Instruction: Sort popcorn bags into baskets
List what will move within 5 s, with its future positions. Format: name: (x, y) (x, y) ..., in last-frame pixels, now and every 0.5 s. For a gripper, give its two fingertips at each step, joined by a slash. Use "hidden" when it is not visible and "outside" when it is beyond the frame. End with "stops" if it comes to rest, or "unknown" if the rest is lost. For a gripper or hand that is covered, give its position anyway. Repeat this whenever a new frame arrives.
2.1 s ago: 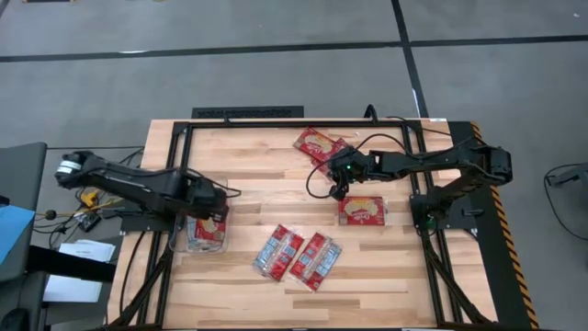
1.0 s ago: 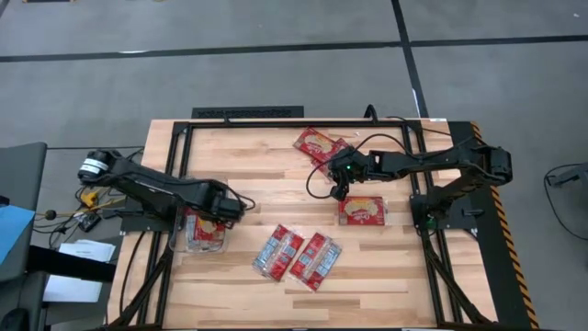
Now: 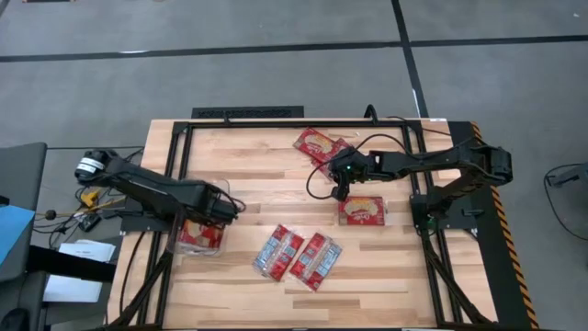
red popcorn bag: (318, 146) (318, 146) (314, 157) (311, 172) (311, 177) (311, 178) (311, 178) (311, 179) (308, 179) (274, 188) (220, 206)
robot's left gripper: (197, 215)/(197, 215) (248, 163)/(249, 163) (265, 149)/(272, 150) (274, 154)/(281, 154) (297, 163)/(305, 163) (295, 154)/(305, 157) (294, 169)/(303, 171) (296, 173)/(302, 174) (298, 174)/(298, 174) (278, 177)/(278, 177) (205, 193)/(205, 193)
robot's right gripper: (328, 176)/(329, 174) (332, 150)/(332, 150) (322, 167)/(322, 166) (315, 195)/(316, 194) (320, 199)/(321, 198) (321, 200)/(321, 198) (321, 200)/(321, 200) (321, 201)/(321, 200) (321, 200)/(321, 198) (330, 185)/(330, 184) (328, 182)/(328, 182)

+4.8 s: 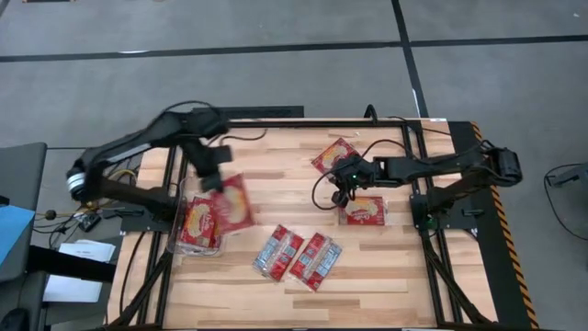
red popcorn bag: (231, 203) (204, 211) (198, 217) (195, 222) stops
red popcorn bag: (335, 159) (335, 159) (335, 159) (335, 159) (335, 159) (328, 164) (316, 174) (314, 180) (315, 181) (315, 182) (283, 178)
robot's left gripper: (225, 190)/(225, 190) (200, 196)/(200, 196) (191, 207)/(191, 208) (187, 199)/(186, 209) (222, 166)/(228, 178) (267, 151)/(273, 162) (287, 163)/(294, 172) (294, 170)/(303, 177) (304, 185)/(312, 189) (307, 184)/(307, 184) (277, 175)/(277, 175)
robot's right gripper: (329, 182)/(329, 180) (327, 185)/(328, 184) (327, 186)/(328, 185) (327, 186)/(328, 184) (331, 171)/(332, 171) (330, 168)/(330, 168) (320, 190)/(320, 190) (319, 192)/(319, 191) (319, 192)/(319, 192) (323, 194)/(324, 192) (344, 175)/(344, 174)

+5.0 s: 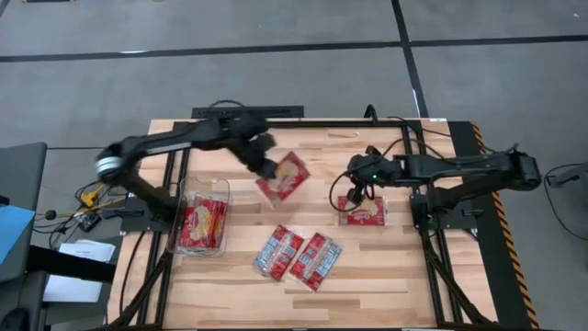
red popcorn bag: (283, 178) (252, 188) (221, 197) (198, 210) (197, 215) (208, 213) stops
red popcorn bag: (362, 211) (362, 211) (362, 211) (362, 211) (362, 211) (362, 211) (362, 211) (360, 209) (351, 208) (348, 206) (340, 203)
robot's left gripper: (277, 175)/(277, 175) (211, 188)/(211, 188) (188, 201)/(188, 201) (192, 210)/(192, 210) (186, 217)/(189, 216) (185, 217)/(195, 216) (234, 193)/(240, 192) (266, 183)/(272, 183) (300, 181)/(304, 181) (315, 174)/(319, 176) (308, 177)/(313, 179)
robot's right gripper: (344, 175)/(344, 174) (342, 177)/(343, 176) (340, 177)/(340, 177) (340, 177)/(340, 176) (340, 177)/(340, 176) (340, 177)/(340, 176) (358, 192)/(358, 192) (362, 201)/(363, 199) (332, 189)/(333, 189) (352, 208)/(353, 208) (354, 206)/(355, 206)

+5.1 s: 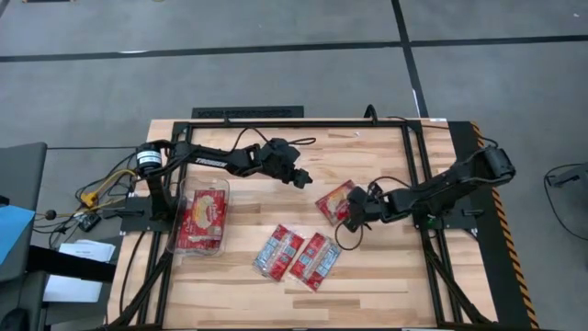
red popcorn bag: (339, 202) (328, 200) (324, 198) (313, 197) (315, 197) (278, 196) (240, 195) (210, 197) (208, 212) stops
robot's left gripper: (308, 177)/(313, 180) (300, 179)/(309, 185) (304, 192)/(314, 194) (305, 195)/(315, 196) (309, 194)/(310, 194) (309, 186)/(309, 186) (237, 187)/(237, 187) (199, 197)/(199, 197) (202, 209)/(202, 209) (189, 211)/(194, 210) (217, 196)/(222, 192)
robot's right gripper: (349, 206)/(350, 205) (338, 202)/(339, 201) (334, 200)/(335, 198) (322, 200)/(323, 199) (324, 199)/(325, 199) (343, 186)/(344, 185) (343, 187)/(344, 185) (343, 187)/(343, 185) (343, 187)/(344, 186) (344, 187)/(345, 186) (325, 207)/(325, 207)

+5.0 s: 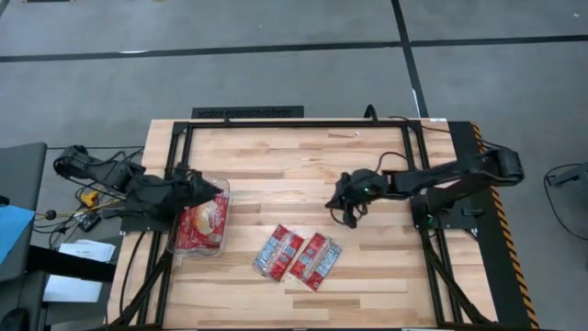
red and blue popcorn bag: (278, 252) (278, 252) (278, 252) (295, 227) (299, 222) (299, 222) (299, 222) (300, 222) stops
robot's left gripper: (217, 196)/(222, 192) (249, 185)/(251, 184) (262, 204)/(264, 207) (275, 209)/(279, 212) (291, 198)/(297, 201) (286, 199)/(294, 204) (279, 203)/(288, 208) (289, 219)/(298, 222) (286, 213)/(295, 217) (288, 219)/(298, 222) (293, 223)/(297, 224)
robot's right gripper: (325, 207)/(325, 207) (295, 236)/(295, 235) (288, 243)/(288, 243) (317, 207)/(317, 206) (322, 197)/(323, 195) (309, 221)/(309, 220) (309, 223)/(310, 223) (316, 223)/(316, 222) stops

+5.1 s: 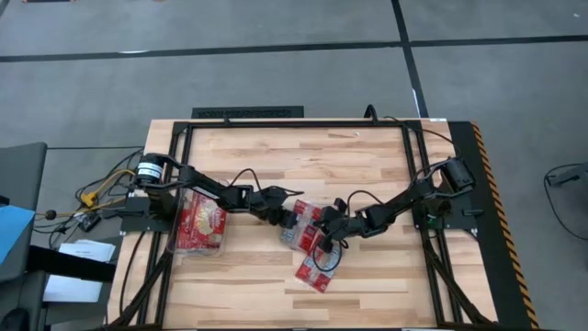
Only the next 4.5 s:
red and blue popcorn bag: (302, 226) (301, 223) (294, 215) (261, 212) (227, 209) (204, 208) (207, 213) stops
red and blue popcorn bag: (320, 263) (321, 263) (321, 263) (321, 263) (321, 263) (321, 263) (321, 263) (321, 263) (316, 253) (310, 240)
robot's left gripper: (294, 223)/(296, 224) (296, 220)/(296, 220) (291, 211)/(291, 211) (237, 203)/(237, 203) (209, 207)/(209, 207) (195, 205)/(195, 205) (192, 209)/(195, 209) (200, 205)/(206, 204) (230, 215)/(234, 217) (257, 220)/(262, 224)
robot's right gripper: (316, 223)/(316, 222) (317, 217)/(318, 215) (329, 198)/(330, 196) (328, 199)/(328, 198) (327, 199)/(328, 198) (327, 200)/(328, 198) (328, 199)/(328, 198) (327, 209)/(327, 207) (327, 254)/(327, 252) (317, 234)/(318, 232)

